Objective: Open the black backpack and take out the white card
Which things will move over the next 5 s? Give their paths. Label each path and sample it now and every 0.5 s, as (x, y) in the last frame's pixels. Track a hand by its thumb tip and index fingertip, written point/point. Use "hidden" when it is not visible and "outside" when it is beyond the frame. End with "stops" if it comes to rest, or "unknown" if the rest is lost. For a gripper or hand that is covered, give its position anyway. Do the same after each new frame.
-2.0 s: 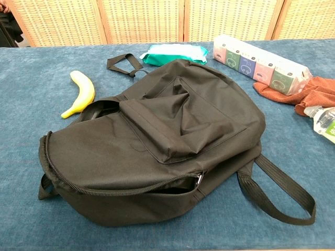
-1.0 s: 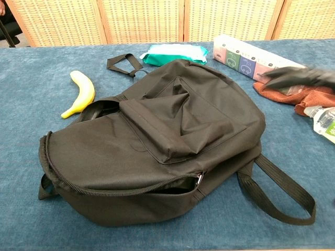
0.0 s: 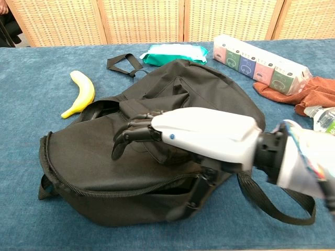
black backpack: (153, 142) (153, 142) (152, 137) (151, 125) (152, 122) (152, 121) (152, 122) (154, 118) (157, 109) (157, 106) (157, 104)
white card booklet with yellow stripe: hidden hidden (164, 147) (168, 141) (169, 140) (169, 140) (169, 140) (169, 138) (170, 136) (170, 134) (171, 132)
left robot hand: outside outside outside (32, 63)/(30, 35) (53, 116)/(77, 77) (80, 150)/(120, 103) (96, 171)/(141, 117) (112, 178)/(154, 127) (133, 165)/(168, 128) (140, 159)/(174, 125) (147, 151)/(179, 119)
right robot hand: (167, 218)/(114, 158) (142, 173)/(125, 145) (147, 121)/(144, 110) (168, 81)/(168, 69) (180, 70)/(181, 59) (180, 70)/(181, 59) (179, 71)/(179, 60) (172, 62)/(172, 50) (164, 45)/(164, 33) (164, 39)/(164, 26) (168, 39)/(169, 27)

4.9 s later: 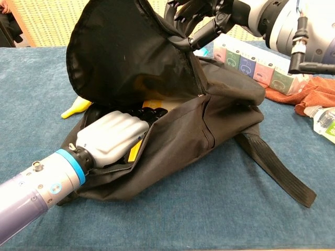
black backpack: (157, 105) (157, 104) (158, 103) (158, 101) (158, 100) (158, 104) (159, 109) (159, 113) (159, 115) (159, 116) (159, 125)
white card booklet with yellow stripe: (171, 133) (171, 129) (172, 124) (174, 117) (173, 113) (159, 103) (129, 89) (86, 56) (40, 54) (20, 82) (38, 89)
left robot hand: (147, 153)/(179, 120) (148, 147)/(180, 116) (151, 142)/(179, 116) (152, 134)/(173, 115) (151, 130)/(166, 118) (138, 116)/(150, 106) (116, 94)/(127, 85) outside outside outside outside
right robot hand: (168, 39)/(169, 27) (170, 39)/(170, 27) (172, 38)/(172, 26) (172, 36)/(173, 24) (172, 35)/(173, 23) (177, 41)/(178, 29) (183, 51)/(184, 40) (188, 59)/(189, 49) (192, 64)/(192, 54) (193, 65)/(193, 55) (198, 85)/(183, 47)

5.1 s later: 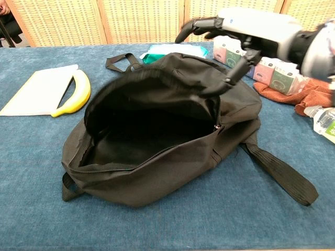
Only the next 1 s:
right robot hand: (200, 94)/(176, 42) (309, 70)/(268, 7) outside

